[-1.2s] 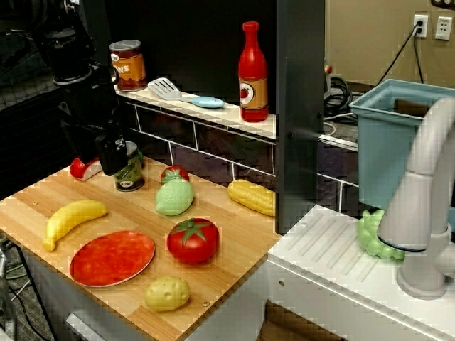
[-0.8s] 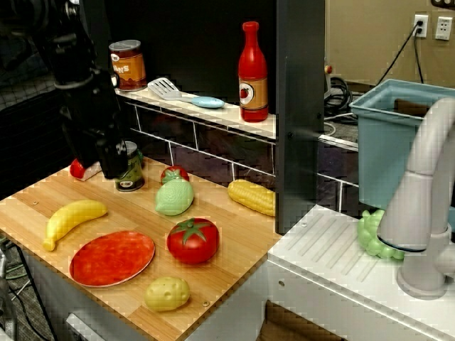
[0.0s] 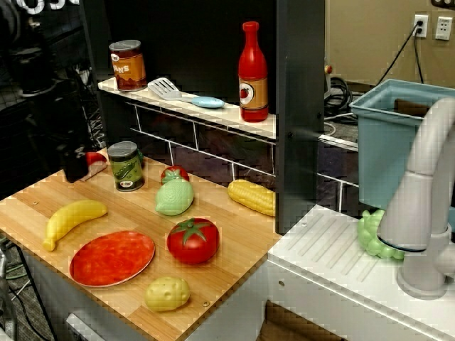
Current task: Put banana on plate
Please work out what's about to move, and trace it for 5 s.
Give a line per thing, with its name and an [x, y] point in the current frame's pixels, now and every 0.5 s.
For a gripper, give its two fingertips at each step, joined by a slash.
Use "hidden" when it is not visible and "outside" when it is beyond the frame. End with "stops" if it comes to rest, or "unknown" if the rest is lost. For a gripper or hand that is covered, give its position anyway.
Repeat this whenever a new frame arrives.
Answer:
yellow banana: [71, 218] [71, 218] [71, 218] [71, 218] [71, 218] [71, 218] [68, 217] [66, 216] [73, 200] [71, 201] [59, 239]
black robot gripper: [48, 171]/[76, 180] [40, 176]/[65, 184] [48, 188]/[73, 195] [59, 201]/[84, 210] [59, 206]/[85, 216] [56, 208]/[82, 219] [50, 210]/[77, 221] [49, 213]/[76, 226] [58, 198]/[83, 210] [54, 195]/[81, 210] [45, 232]/[71, 249]

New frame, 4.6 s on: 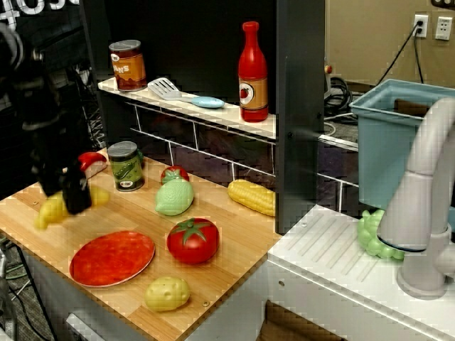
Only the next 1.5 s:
yellow banana: [68, 203] [56, 248] [90, 259] [112, 263]
black robot gripper: [52, 197]/[79, 212] [43, 241]/[69, 259] [77, 251]/[103, 269] [97, 257]/[126, 271]

